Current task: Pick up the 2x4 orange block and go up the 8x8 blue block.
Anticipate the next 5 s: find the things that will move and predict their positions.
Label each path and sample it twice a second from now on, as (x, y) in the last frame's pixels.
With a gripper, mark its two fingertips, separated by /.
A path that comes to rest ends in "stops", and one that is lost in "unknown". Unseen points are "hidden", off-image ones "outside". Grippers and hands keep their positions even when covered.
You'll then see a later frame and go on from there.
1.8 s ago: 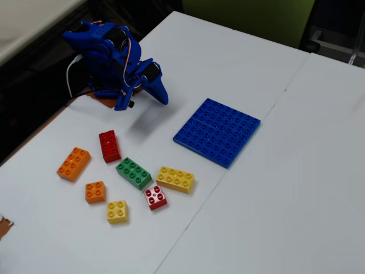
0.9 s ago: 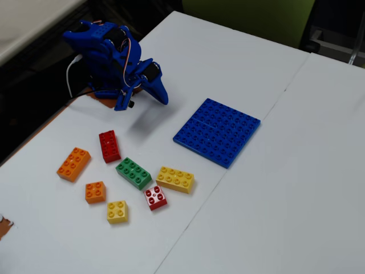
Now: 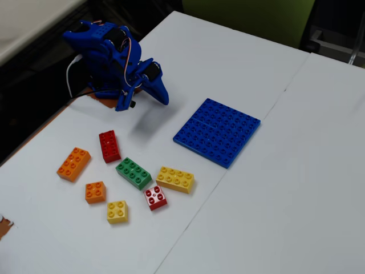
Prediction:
orange 2x4 block: (74, 164) (74, 164) (74, 164) (74, 164) (74, 164) (74, 164) (74, 160) (74, 150) (98, 127) (158, 85) (200, 91)
gripper: (166, 106)/(166, 106) (158, 105)/(170, 96) (120, 107)/(148, 100) (79, 129)/(116, 128) (57, 149)/(93, 152) (60, 161)/(92, 166) (70, 162)/(90, 164) (70, 157)/(82, 158) (84, 130)/(99, 127) (145, 90)/(159, 82) (197, 103)/(207, 93)

